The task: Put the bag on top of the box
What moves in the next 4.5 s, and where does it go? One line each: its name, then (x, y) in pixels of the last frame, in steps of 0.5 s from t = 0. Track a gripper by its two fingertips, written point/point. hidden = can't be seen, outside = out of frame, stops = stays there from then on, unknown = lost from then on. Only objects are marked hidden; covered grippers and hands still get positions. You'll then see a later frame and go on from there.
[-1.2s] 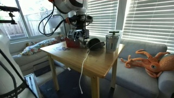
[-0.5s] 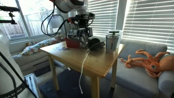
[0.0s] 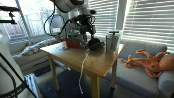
black zippered case: (95, 44) (96, 43) (97, 42) (97, 40) (90, 30) (80, 25) (74, 30) (73, 32) stops
gripper: (93, 40)/(85, 40) (93, 42)/(89, 41) (93, 45)/(92, 45) (92, 43)/(91, 43) (85, 34)/(84, 34) (74, 30)/(74, 30) (67, 34)/(67, 34) (68, 36)/(67, 36) (70, 33)/(64, 33) (71, 27)/(61, 29)

